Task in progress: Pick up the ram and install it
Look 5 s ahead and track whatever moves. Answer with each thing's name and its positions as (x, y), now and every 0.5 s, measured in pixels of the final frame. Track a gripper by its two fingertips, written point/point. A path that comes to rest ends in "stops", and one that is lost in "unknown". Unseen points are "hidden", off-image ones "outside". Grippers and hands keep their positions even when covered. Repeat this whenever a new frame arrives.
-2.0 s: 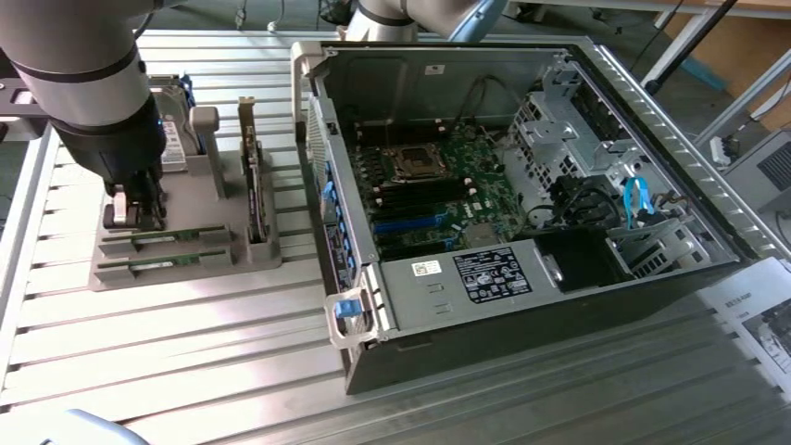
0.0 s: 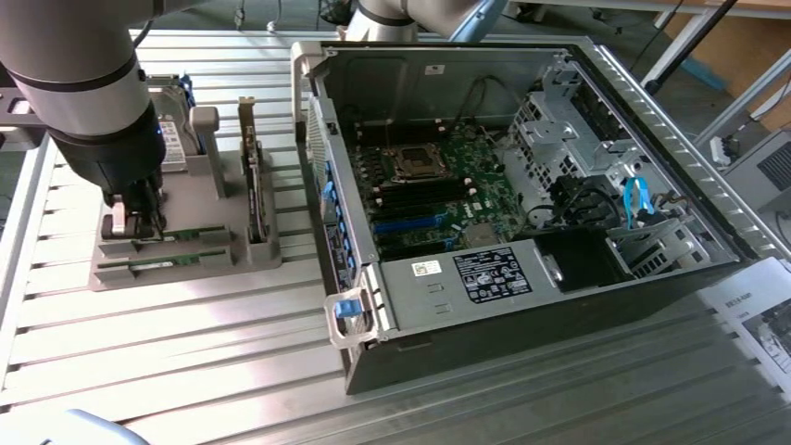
black robot gripper: (154, 239)/(154, 229) (154, 244)/(154, 234) (153, 248)/(153, 239) (153, 251)/(153, 241) (157, 251)/(157, 242) (166, 251)/(166, 241) (168, 250)/(168, 240) (170, 252)/(170, 242) stops

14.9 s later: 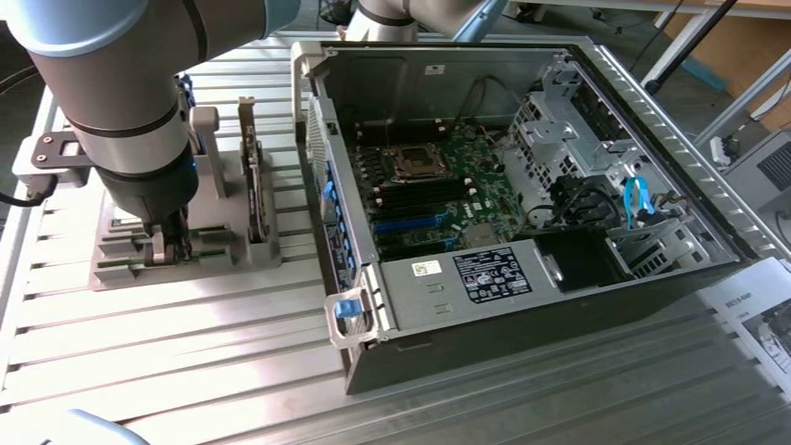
green RAM stick: (163, 260) (163, 260) (162, 259) (161, 257) (160, 255) (158, 254) (157, 251) (154, 247) (152, 244) (151, 241) (149, 237)
black robot gripper: (182, 260)/(182, 256) (182, 260)/(182, 256) (181, 259)/(181, 255) (180, 257)/(180, 253) (179, 255)/(179, 251) (178, 253)/(178, 249) (177, 250)/(177, 246) (175, 246)/(175, 243) (173, 243)/(173, 239) (172, 239)/(172, 236) (170, 236)/(170, 232)

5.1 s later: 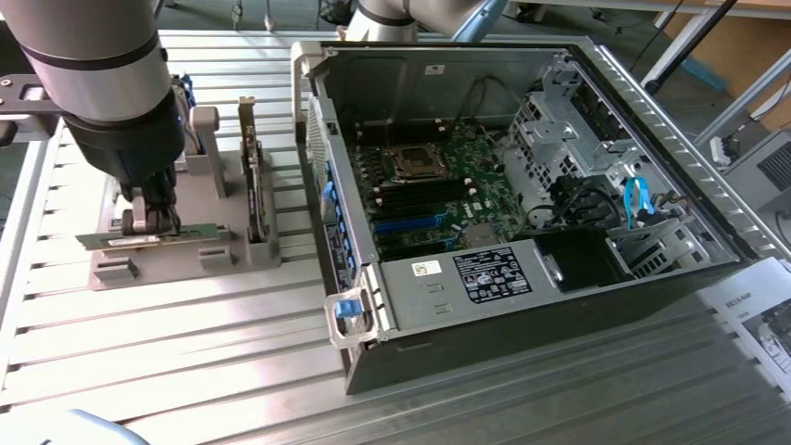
green RAM stick: (148, 236) (147, 235) (146, 233) (144, 230) (142, 225) (139, 222) (137, 218) (134, 214) (132, 210) (129, 206) (127, 202)
black robot gripper: (169, 235)/(169, 231) (168, 233)/(168, 230) (167, 232)/(167, 228) (165, 228)/(165, 224) (163, 224)/(163, 220) (160, 219)/(160, 216) (158, 215)/(158, 211) (157, 211)/(157, 208) (155, 207)/(155, 204) (153, 203)/(153, 199) (151, 199)/(151, 196)

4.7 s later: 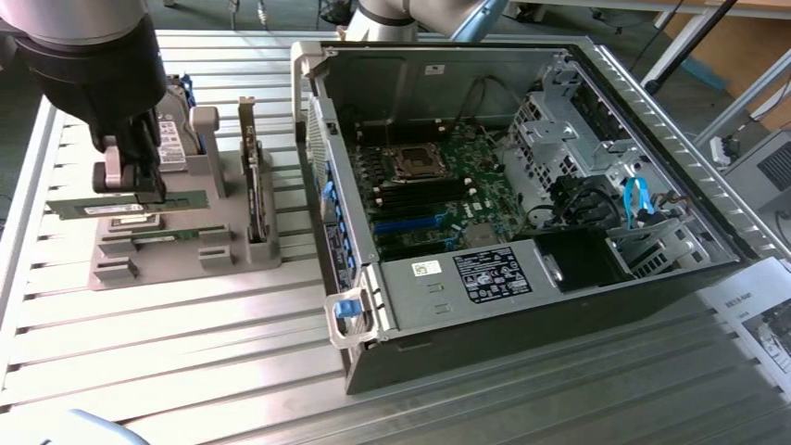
green RAM stick: (129, 204) (127, 200) (125, 196) (122, 192) (119, 186) (115, 181) (110, 173) (105, 166) (101, 160) (97, 154) (92, 149)
black robot gripper: (152, 201)/(152, 198) (150, 198)/(150, 194) (148, 194)/(148, 190) (146, 189)/(146, 185) (143, 183)/(143, 180) (140, 178)/(140, 174) (135, 169)/(135, 165) (132, 163)/(132, 159) (129, 156)/(129, 153) (125, 150)/(125, 146) (122, 144)/(122, 141)

